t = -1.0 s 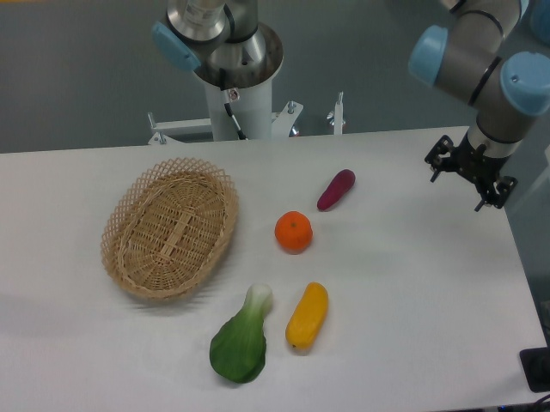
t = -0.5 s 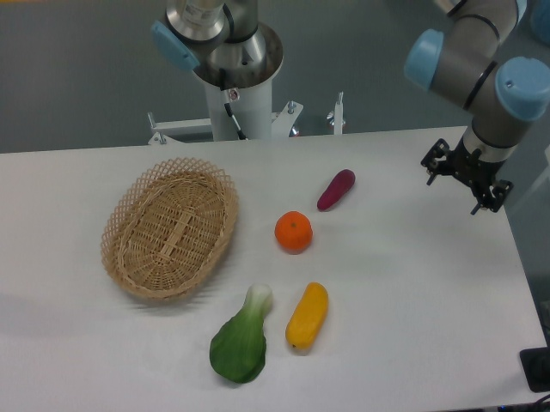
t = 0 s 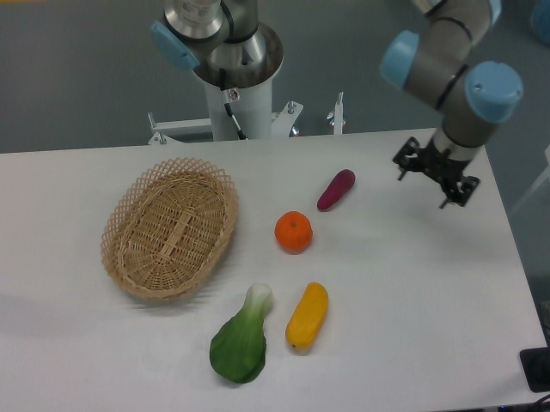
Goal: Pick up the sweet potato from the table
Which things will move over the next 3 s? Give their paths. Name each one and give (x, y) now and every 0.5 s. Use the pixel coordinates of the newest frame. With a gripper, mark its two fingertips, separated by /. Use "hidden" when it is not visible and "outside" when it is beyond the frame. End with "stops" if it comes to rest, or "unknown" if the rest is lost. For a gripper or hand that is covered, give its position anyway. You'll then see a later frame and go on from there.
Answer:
purple sweet potato: (336, 190) (336, 190) (336, 190) (341, 190) (352, 191) (394, 193) (448, 200)
gripper: (445, 204)/(406, 178) (385, 186)/(351, 161) (357, 188)/(326, 163) (345, 183)/(331, 172) (358, 181)/(355, 178) (403, 182)/(398, 179) (457, 189)/(451, 186)

